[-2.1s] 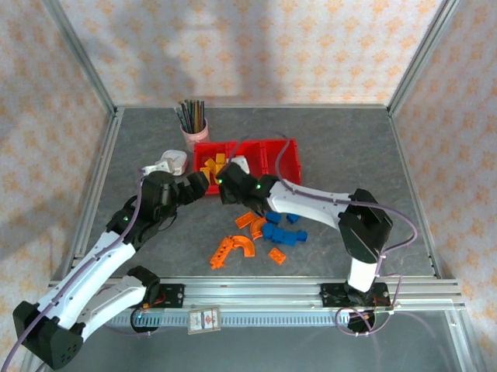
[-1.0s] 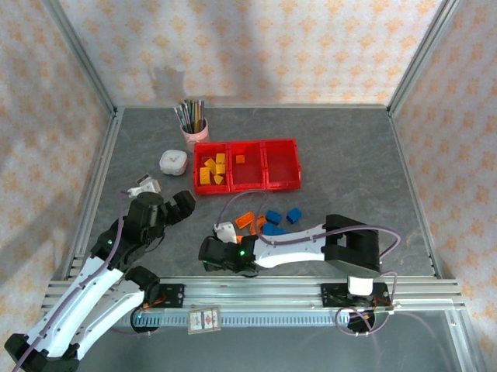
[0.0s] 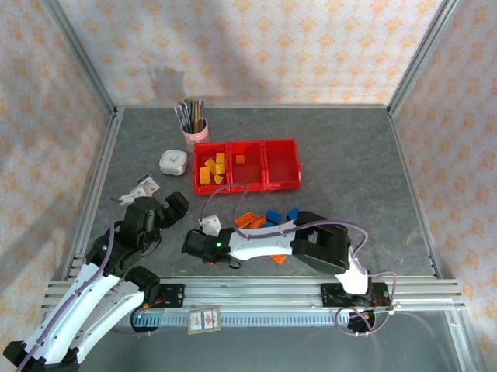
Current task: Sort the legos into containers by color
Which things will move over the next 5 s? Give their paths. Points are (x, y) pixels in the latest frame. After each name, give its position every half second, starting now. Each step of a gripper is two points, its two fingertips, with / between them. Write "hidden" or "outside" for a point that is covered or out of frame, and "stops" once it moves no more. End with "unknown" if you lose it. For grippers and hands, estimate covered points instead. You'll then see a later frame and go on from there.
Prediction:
long orange lego chassis: (217, 249) hidden (234, 201) (243, 168) (245, 169) (249, 168) stops
robot's left gripper: (159, 214)/(181, 198) (158, 212)/(181, 196) (162, 202)/(186, 187) (177, 195)/(200, 181) (180, 192)/(202, 179) (176, 196)/(198, 184) (172, 205)/(195, 193) (169, 207)/(192, 194) (166, 207)/(189, 194) (163, 206)/(186, 192) (160, 205)/(183, 191)
robot's right gripper: (208, 248)/(220, 244) (211, 243)/(218, 240) (227, 192)/(234, 192) (235, 156)/(242, 156) (235, 151)/(249, 151) (231, 188)/(250, 185) (230, 223)/(249, 220) (226, 226)/(244, 223) (217, 213)/(236, 211) (217, 203)/(241, 201) (220, 196)/(241, 196)

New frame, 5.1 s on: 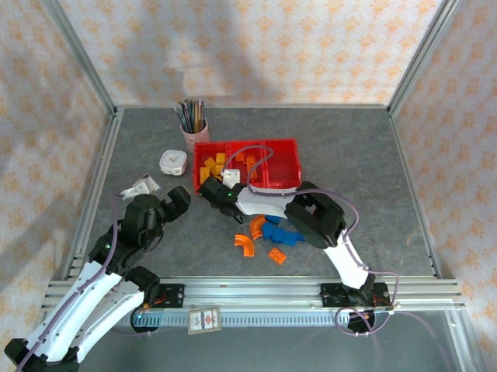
smooth orange curved lego: (245, 245) (245, 245) (245, 245) (245, 245) (245, 245) (245, 245) (245, 245) (245, 245) (246, 244) (247, 243) (241, 204)
robot's left gripper: (160, 205)/(183, 191) (160, 205)/(183, 191) (167, 203)/(190, 189) (177, 194)/(200, 181) (176, 193)/(198, 181) (172, 202)/(194, 190) (171, 210)/(191, 197) (171, 212)/(192, 199) (171, 212)/(192, 199) (172, 213)/(193, 199) (176, 207)/(197, 194)
robot's right gripper: (221, 195)/(241, 196) (225, 198)/(240, 197) (234, 179)/(250, 179) (237, 154)/(257, 154) (232, 170)/(254, 167) (227, 214)/(247, 204) (226, 243)/(242, 228) (232, 249)/(244, 233) (235, 243)/(242, 234) (238, 236)/(244, 229) (233, 202)/(239, 198)

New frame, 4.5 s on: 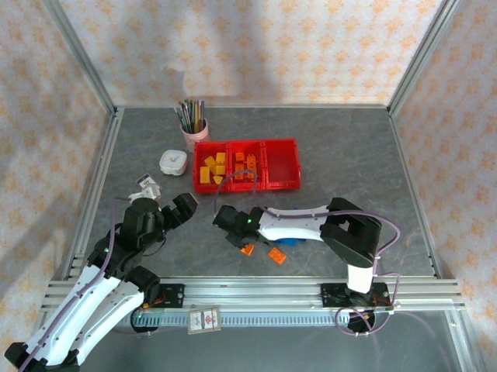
smooth orange curved lego: (247, 243) (241, 204) hidden hidden hidden (252, 172) stops
orange curved lego arch: hidden (258, 227) (258, 227) (258, 227) (258, 227) (258, 227) hidden hidden (243, 226) (242, 226) (244, 208)
robot's left gripper: (172, 213)/(193, 199) (176, 207)/(197, 193) (183, 197)/(204, 184) (184, 193)/(207, 182) (182, 201)/(204, 191) (183, 214)/(206, 204) (177, 215)/(200, 205) stops
robot's right gripper: (238, 235)/(244, 229) (233, 201)/(239, 197) (242, 154)/(249, 152) (242, 154)/(256, 151) (246, 198)/(262, 195) (244, 222)/(257, 220) (237, 223)/(249, 221) (228, 223)/(243, 220) (230, 217)/(248, 213) (228, 216)/(240, 213) (231, 207)/(239, 205)

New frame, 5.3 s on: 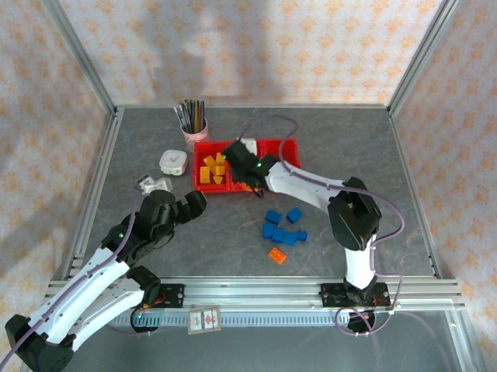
orange curved lego arch: (248, 184) (244, 173) (240, 164) stops
small orange studded lego: (277, 256) (277, 256) (277, 256) (277, 256) hidden hidden hidden hidden hidden hidden (245, 157)
robot's left gripper: (177, 208)/(200, 197) (182, 201)/(206, 190) (183, 199)/(208, 190) (195, 210)/(219, 203) (202, 222)/(225, 216) (202, 224)/(225, 217) (202, 224)/(224, 217) (195, 217)/(218, 209) (186, 205)/(211, 196) (184, 203)/(209, 193) (195, 202)/(220, 196)
robot's right gripper: (238, 170)/(246, 170) (237, 145)/(249, 145) (246, 157)/(263, 157) (262, 197)/(281, 195) (266, 246)/(286, 240) (269, 256)/(286, 251) (274, 254)/(283, 251) (257, 231)/(264, 229) (249, 171)/(257, 171) (239, 155)/(254, 155) (262, 161)/(283, 163)

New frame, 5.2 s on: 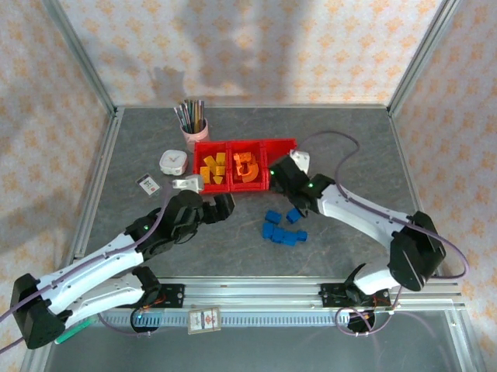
blue square lego brick: (294, 215) (294, 215) (292, 215) (291, 216) hidden hidden (273, 167) stops
robot's left gripper: (204, 202)/(229, 198) (222, 206)/(247, 206) (223, 207)/(248, 206) (222, 207)/(248, 206) (223, 205)/(248, 204) (217, 193)/(242, 189) (214, 191)/(239, 185) (221, 194)/(246, 191) (234, 207)/(259, 208) stops
robot's right gripper: (278, 178)/(300, 181) (289, 205)/(309, 213) (287, 205)/(301, 212) (288, 208)/(300, 214) (290, 208)/(298, 211) (281, 163)/(289, 166) (274, 154)/(288, 158) (289, 173)/(309, 178) (296, 222)/(317, 228) (297, 228)/(315, 234) (305, 233)/(319, 238)

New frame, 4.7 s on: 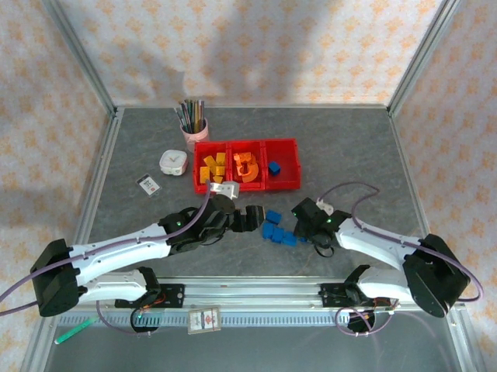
small rounded blue lego: (302, 236) (304, 237) hidden hidden hidden hidden hidden hidden (283, 153) stops
robot's left gripper: (235, 209)/(260, 210) (235, 210)/(261, 211) (236, 209)/(261, 210) (227, 197)/(253, 195) (215, 188)/(241, 183) (218, 190)/(244, 186) (231, 200)/(257, 197) (233, 211)/(258, 209) stops
robot's right gripper: (302, 231)/(317, 236) (305, 233)/(316, 237) (307, 232)/(314, 235) (293, 183)/(300, 185) (276, 150)/(287, 152) (275, 155)/(291, 157) (285, 187)/(304, 189) (283, 221)/(303, 223) (281, 228)/(300, 231) (287, 229)/(305, 234) (295, 234)/(313, 239)

